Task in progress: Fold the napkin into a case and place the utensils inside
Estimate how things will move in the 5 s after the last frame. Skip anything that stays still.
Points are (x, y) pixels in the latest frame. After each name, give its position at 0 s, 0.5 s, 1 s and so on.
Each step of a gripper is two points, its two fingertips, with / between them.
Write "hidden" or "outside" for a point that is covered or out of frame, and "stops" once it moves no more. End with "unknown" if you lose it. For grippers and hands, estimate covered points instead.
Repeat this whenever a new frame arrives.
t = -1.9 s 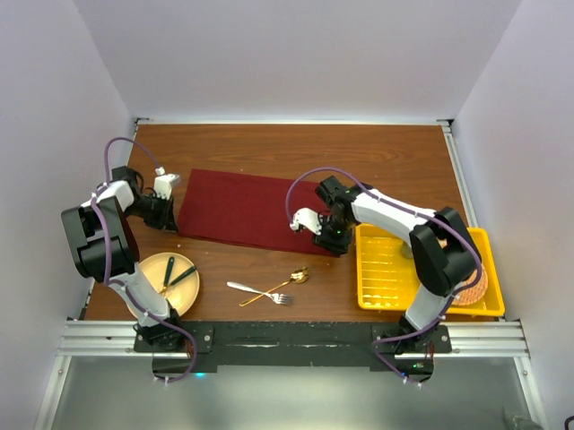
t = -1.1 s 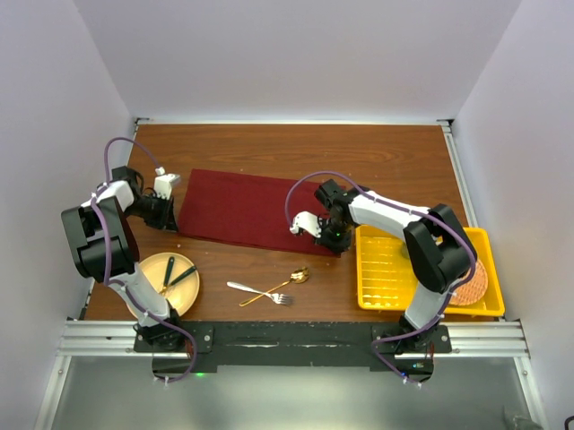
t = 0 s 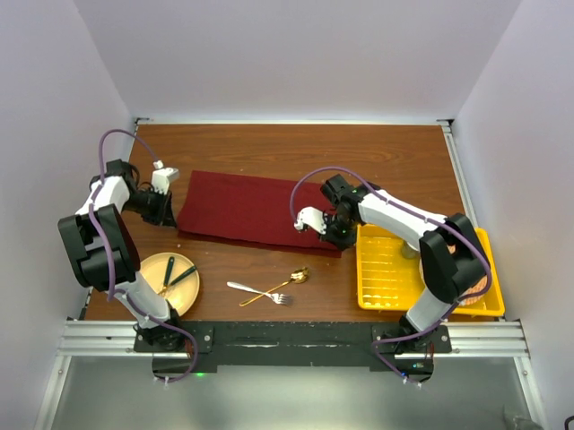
robot's left gripper: (176, 225)/(176, 225) (173, 221)/(183, 225) (219, 187)/(222, 188) (208, 217)/(209, 217) (200, 191)/(218, 192) (243, 179)/(254, 168) (237, 179)/(244, 164) (198, 178)/(203, 161) (202, 164)/(210, 152) (224, 183)/(233, 169) (219, 183)/(227, 168)
robot's right gripper: (341, 248)/(341, 248) (332, 248)/(337, 227) (313, 211)/(327, 198) (304, 203)/(318, 191) (283, 183)/(299, 173) (256, 164)/(268, 173) (261, 168)/(272, 179) (262, 171)/(274, 180) (263, 167)/(274, 177) (246, 163)/(255, 174) (276, 162)/(284, 176)

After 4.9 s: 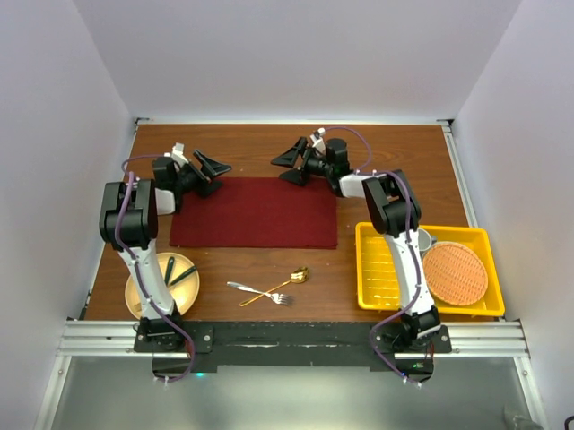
dark red cloth napkin: (255, 213) (255, 213) (259, 212) (262, 211) (262, 210) (263, 210) (265, 209) (266, 207) (266, 207) (262, 204) (254, 201)
robot's left gripper: (220, 183)/(229, 168) (216, 182)/(225, 167) (217, 181)/(225, 167) (205, 157)/(217, 148) (245, 169)/(253, 158) (248, 172)/(253, 158) (217, 167)/(218, 152) (181, 144)/(198, 138) (225, 204)/(225, 204) (211, 203)/(211, 203) (166, 167)/(176, 168)
robot's right gripper: (272, 163)/(280, 177) (296, 160)/(301, 175) (308, 160)/(314, 174) (305, 156)/(315, 166) (292, 171)/(303, 180) (294, 170)/(306, 179) (295, 170)/(308, 179) (295, 167)/(309, 174) (307, 161)/(320, 160) (314, 184)/(324, 181) (317, 194)/(328, 192)

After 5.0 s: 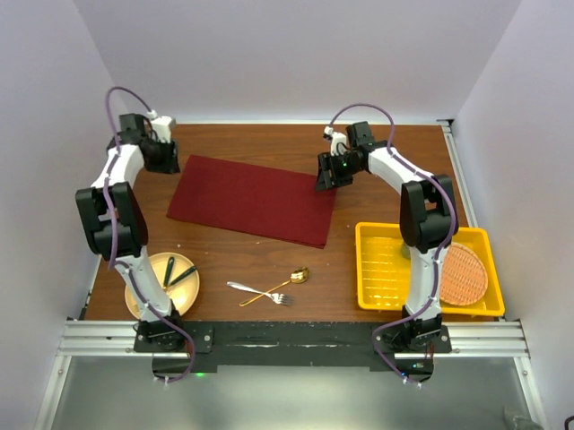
dark red cloth napkin: (254, 201) (254, 201) (254, 201) (254, 201) (254, 201) (255, 200) (260, 200) (278, 206) (288, 207) stops
robot's left gripper: (170, 170)/(179, 171) (176, 180)/(185, 181) (179, 185)/(188, 187) (176, 184)/(185, 185) (177, 184)/(182, 185) (186, 183)/(186, 183) (208, 169)/(208, 169) (273, 196)/(273, 196) (286, 187)/(296, 187) (250, 202)/(263, 204) (292, 192)/(301, 201)
robot's right gripper: (316, 190)/(327, 188) (324, 203)/(338, 203) (324, 205)/(338, 205) (325, 206)/(336, 207) (326, 208)/(333, 209) (325, 209)/(330, 210) stops

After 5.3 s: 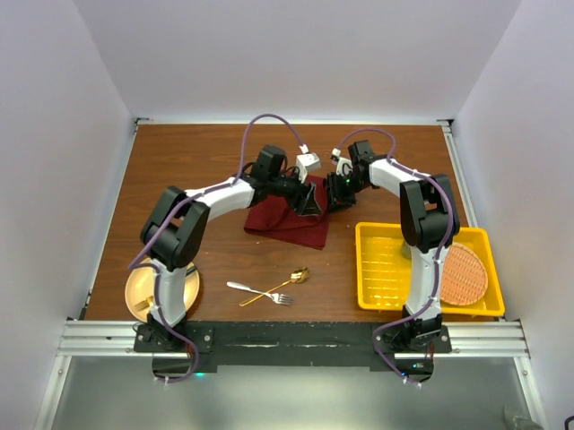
dark red cloth napkin: (290, 207) (290, 207) (278, 203) (264, 197) (264, 199) (277, 204) stops
robot's left gripper: (314, 201)/(321, 211) (319, 211)/(322, 217) (291, 188)/(291, 188) (206, 152)/(206, 152) (213, 164)/(213, 164) (286, 195)/(287, 195) (241, 178)/(251, 179) (244, 205)/(246, 205) (244, 188)/(244, 188) (235, 166)/(239, 170) (256, 166)/(257, 177)
robot's right gripper: (321, 212)/(326, 213) (320, 212)/(325, 213) (321, 212)/(325, 213) (321, 212)/(325, 213) (321, 212)/(325, 213) (321, 212)/(325, 213) (321, 212)/(326, 213) (321, 198)/(327, 197) (318, 183)/(326, 181) (321, 191)/(328, 190) (322, 202)/(327, 201)

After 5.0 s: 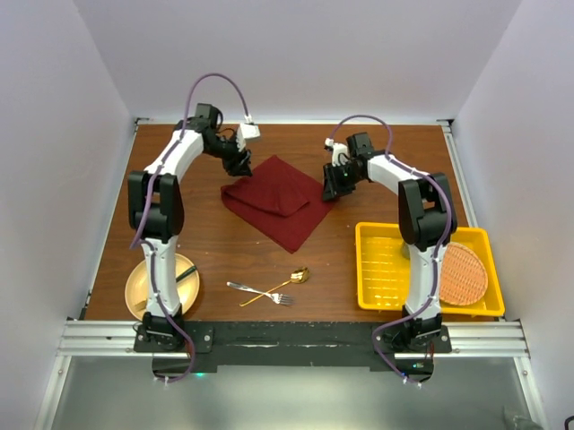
robot's left gripper: (251, 164)/(253, 174) (275, 174)/(275, 185) (260, 162)/(265, 170) (283, 176)/(292, 185) (274, 186)/(282, 193) (272, 189)/(280, 196) (265, 194)/(265, 194) (227, 200)/(244, 210) (255, 163)/(268, 172) (254, 184)/(262, 189) (242, 202)/(242, 202)
robot's right gripper: (322, 200)/(327, 199) (321, 213)/(329, 212) (310, 193)/(318, 192) (300, 201)/(308, 201) (301, 203)/(306, 204) stops

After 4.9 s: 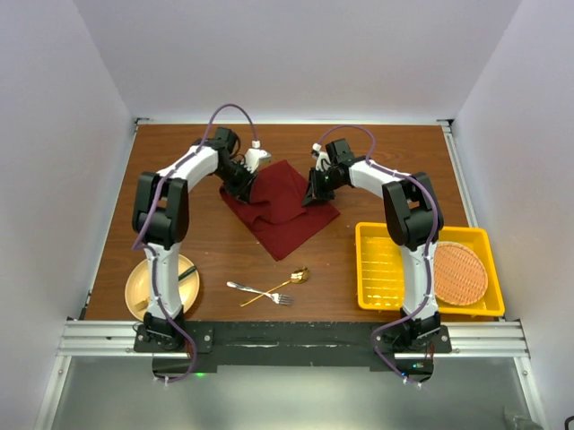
robot's left gripper: (248, 200)/(249, 201) (220, 207)/(221, 208) (249, 168)/(254, 179) (259, 192)/(259, 192) (228, 203)/(228, 204) (214, 189)/(216, 201) (239, 226)/(240, 236) (239, 234)/(239, 238) (239, 234)/(239, 234) (255, 211)/(255, 211) (275, 235)/(275, 235)
robot's right gripper: (304, 205)/(304, 205) (304, 205)/(304, 205) (304, 205)/(304, 205) (304, 205)/(304, 205) (304, 205)/(304, 205) (304, 205)/(304, 205) (304, 205)/(304, 205) (304, 205)/(304, 205) (303, 203)/(303, 203) (302, 192)/(302, 192) (322, 189)/(322, 189)

